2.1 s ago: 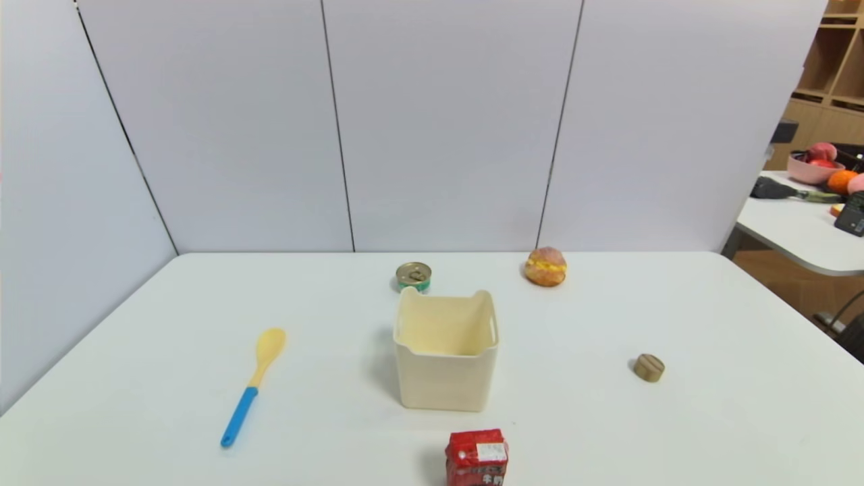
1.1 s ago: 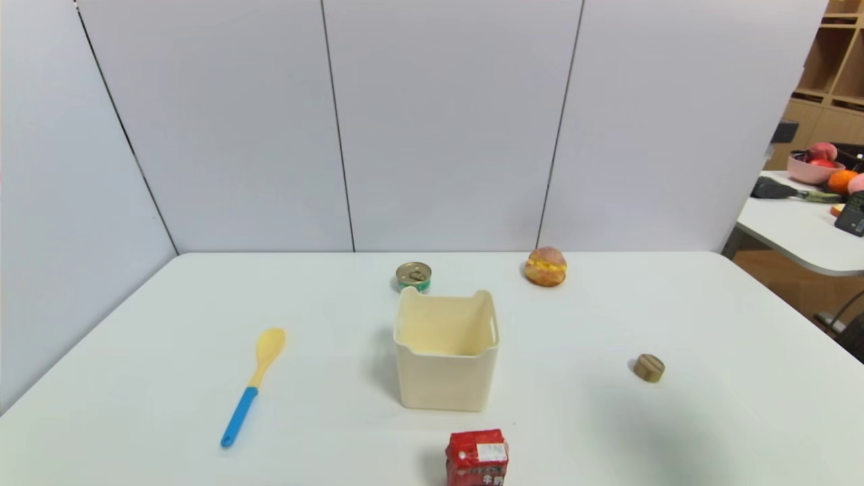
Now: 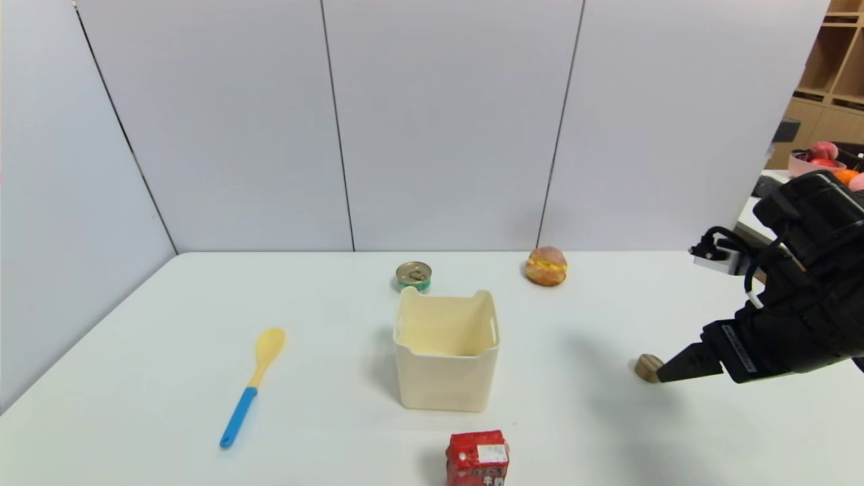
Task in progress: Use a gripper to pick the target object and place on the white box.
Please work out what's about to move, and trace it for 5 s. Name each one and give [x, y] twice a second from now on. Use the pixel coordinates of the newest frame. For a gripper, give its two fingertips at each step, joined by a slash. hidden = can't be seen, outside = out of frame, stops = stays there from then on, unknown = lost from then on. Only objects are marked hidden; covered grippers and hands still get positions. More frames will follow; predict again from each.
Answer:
small round brown cake: [649, 367] [649, 367] [649, 367] [649, 367] [649, 367] [649, 363] [644, 297] [575, 268] [506, 239] [482, 272] [457, 305]
robot's right gripper: [667, 379]/[735, 369] [629, 365]/[693, 359] [614, 367]/[676, 362] [619, 370]/[681, 366] [639, 369]/[668, 368] [644, 371]/[660, 370] [639, 298]/[654, 295] [612, 256]/[626, 248] [496, 241]/[511, 231] [444, 303]/[458, 290] [431, 327]/[444, 314]

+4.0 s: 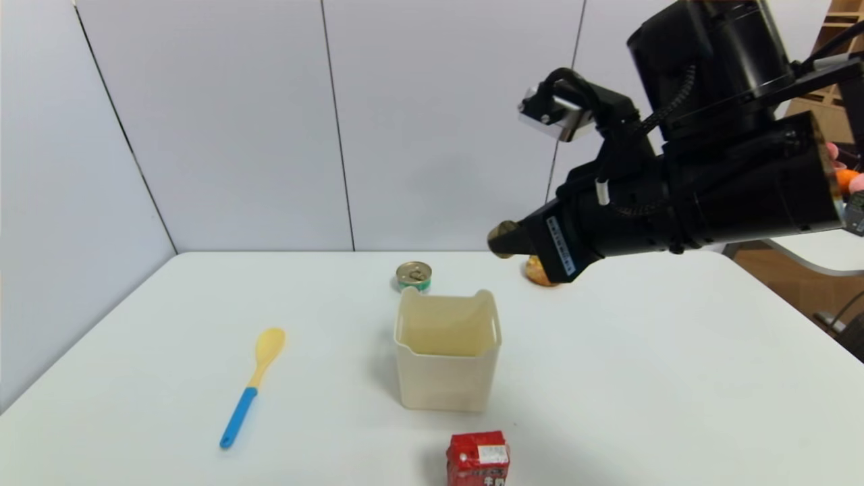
small round brown cake: [506, 239] [482, 272] [457, 305] [437, 332] hidden hidden hidden hidden hidden hidden hidden
robot's right gripper: [496, 241]/[511, 231] [444, 303]/[458, 290] [431, 327]/[444, 314] [431, 328]/[444, 316] [444, 322]/[457, 311] [432, 335]/[468, 306] [416, 299]/[465, 264] [480, 189]/[544, 161] [658, 101]/[748, 77] [793, 47]/outside outside

